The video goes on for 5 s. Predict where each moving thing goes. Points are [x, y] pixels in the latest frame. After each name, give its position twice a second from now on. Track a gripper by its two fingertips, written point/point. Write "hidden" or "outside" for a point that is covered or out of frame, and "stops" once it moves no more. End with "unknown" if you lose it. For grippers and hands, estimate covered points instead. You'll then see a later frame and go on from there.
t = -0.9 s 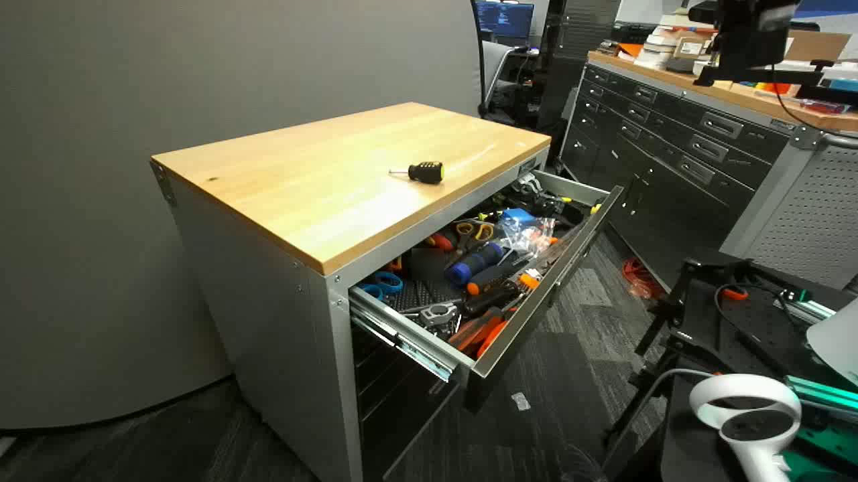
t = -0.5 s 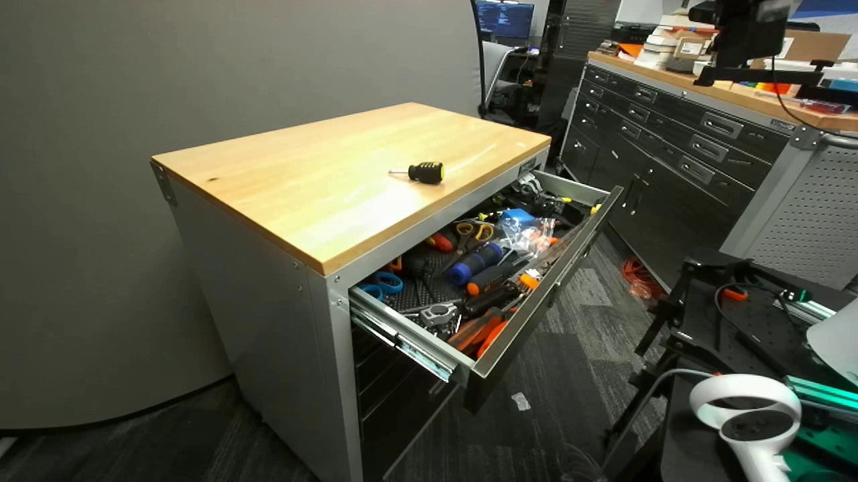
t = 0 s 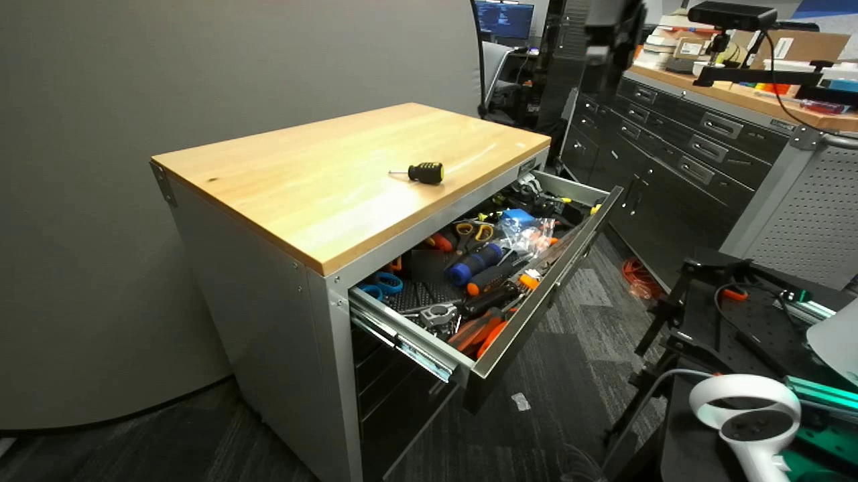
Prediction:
stubby black and yellow screwdriver: [422, 173] [422, 173] [422, 173] [422, 173] [426, 174] [456, 178] [487, 183] [472, 242] [472, 242] [471, 242] hidden
black-fronted metal tool drawer: [485, 272] [485, 272] [485, 272] [485, 272] [485, 272] [485, 272] [485, 272] [485, 272] [485, 272] [483, 270] [460, 264]
gripper: [599, 106]/[585, 97] [479, 148]/[452, 151] [437, 132]/[414, 148] [416, 158]/[392, 175] [429, 176]/[415, 187] [448, 181]/[438, 188] [488, 189]/[479, 195] [557, 197]/[538, 209] [615, 228]/[599, 245] [577, 286]/[568, 295] [521, 286]/[518, 287]

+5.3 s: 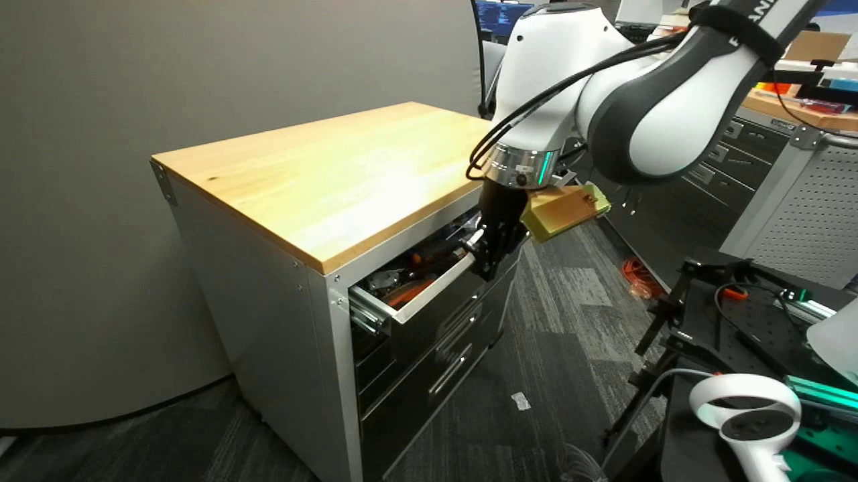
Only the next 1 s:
black-fronted metal tool drawer: [448, 261] [431, 255] [430, 254]
gripper: [489, 278]/[485, 280] [439, 259]/[436, 261] [437, 265]/[427, 271]

